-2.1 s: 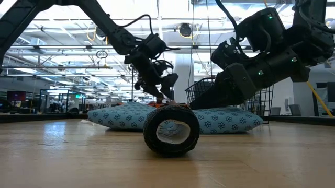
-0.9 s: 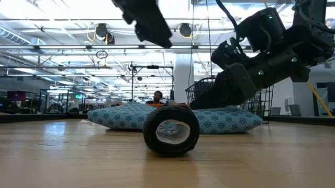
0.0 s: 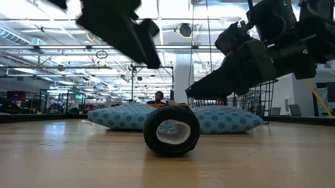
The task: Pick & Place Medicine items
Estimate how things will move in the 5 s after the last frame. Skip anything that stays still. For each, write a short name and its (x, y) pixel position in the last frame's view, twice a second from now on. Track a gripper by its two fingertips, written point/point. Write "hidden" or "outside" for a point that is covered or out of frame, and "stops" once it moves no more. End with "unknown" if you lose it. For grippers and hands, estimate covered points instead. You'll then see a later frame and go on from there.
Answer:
black bandage roll: (171, 131) (178, 133) (185, 135) (196, 132) (177, 128) (171, 126) (175, 113) (174, 74) (174, 60) (175, 82) (170, 90)
robot's left gripper: (160, 62)/(146, 53) (189, 101)/(157, 104) (183, 143)/(154, 151) (204, 126)/(190, 125) (184, 116)/(151, 125) (175, 121)/(143, 133) (172, 117)/(157, 121) (181, 31)/(178, 31) (174, 64)/(179, 61) (179, 84)/(183, 81) (169, 92)/(174, 89)
robot's right gripper: (192, 89)/(189, 95) (194, 94)/(190, 98) (194, 96)/(191, 100) (194, 96)/(191, 100) (195, 98)/(192, 102) (195, 98)/(192, 102) (195, 98)/(192, 102) (195, 99)/(192, 103) (199, 115)/(198, 113) (200, 118)/(199, 116) (202, 119)/(201, 117)

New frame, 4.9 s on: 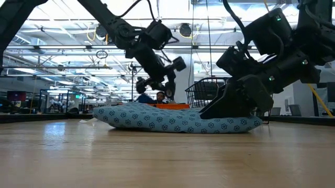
black bandage roll: (170, 90) (171, 91) (171, 94) (175, 101) (178, 104) (177, 104) (177, 104) (177, 104) (177, 104) hidden hidden
blue snowflake-patterned cold pack: (177, 120) (177, 119) (177, 119) (177, 119) (177, 119) (177, 119) (177, 119) (177, 119) (177, 119) (172, 119) (163, 119)
robot's left gripper: (171, 91)/(176, 88) (172, 93)/(177, 90) (175, 93)/(181, 91) (168, 100)/(176, 95) (168, 97)/(183, 89) (174, 46)/(182, 32) outside (109, 27)/(107, 12) (101, 37)/(98, 23) (102, 40)/(99, 27) (102, 41)/(99, 29)
robot's right gripper: (202, 119)/(201, 117) (200, 116)/(199, 115) (199, 114)/(199, 113) (200, 114)/(199, 114) (200, 114)/(199, 114) (200, 114)/(199, 114) (198, 112)/(197, 112) (193, 102)/(193, 103) (181, 80)/(182, 84) (172, 88)/(172, 90) (200, 155)/(196, 147)

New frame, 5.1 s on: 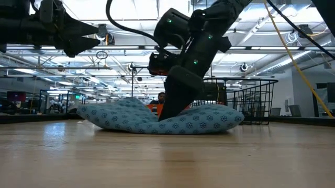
blue snowflake-patterned cold pack: (161, 119) (157, 115) (183, 111) (151, 58) (162, 82) (170, 88) (173, 93) (177, 103) (182, 115) (187, 113) (190, 114)
robot's right gripper: (204, 160)/(200, 152) (201, 158)/(201, 157) (186, 111)/(186, 111) (174, 19)/(174, 20) (196, 50)/(196, 51) (218, 61)/(208, 71) (206, 29)/(187, 55) (190, 91)/(188, 92) (191, 139)/(191, 139) (161, 98)/(162, 98) (161, 87)/(166, 86)

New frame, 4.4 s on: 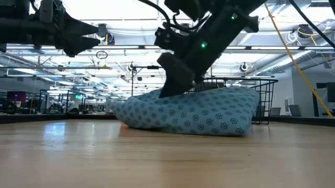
blue snowflake-patterned cold pack: (186, 112) (189, 113) (193, 115) (193, 115) (193, 115) (193, 115) (192, 114) (187, 114) (170, 113) (163, 86) (180, 53)
robot's right gripper: (163, 101)/(164, 101) (161, 85)/(165, 84) (167, 114)/(170, 113) (160, 66)/(162, 67) (160, 18)/(161, 21) (171, 22)/(171, 33) (176, 123)/(179, 111) (197, 158)/(199, 148) (198, 160)/(198, 159) (162, 90)/(162, 92) outside/(161, 3)

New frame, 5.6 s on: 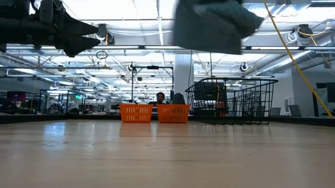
blue snowflake-patterned cold pack: (214, 23) (238, 56) (229, 84) (229, 98) (228, 100) (227, 101) (228, 104) stops
robot's right gripper: (196, 1)/(197, 2) (224, 41)/(225, 41) (212, 70)/(213, 70) (210, 85)/(212, 85) (203, 83)/(210, 83) (202, 54)/(206, 54) (205, 88)/(205, 88) (206, 103)/(206, 103) (215, 60)/(215, 60) (244, 58)/(244, 58) (246, 54)/(246, 54)

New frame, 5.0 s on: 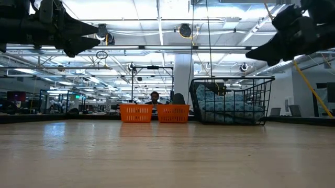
robot's left gripper: (102, 40)/(99, 28) (102, 41)/(99, 29) (100, 27)/(97, 11) (90, 39)/(83, 26) (86, 50)/(76, 38) (87, 49)/(76, 43) stops
robot's right gripper: (246, 54)/(246, 54) (256, 52)/(256, 52) (258, 48)/(258, 48) stops

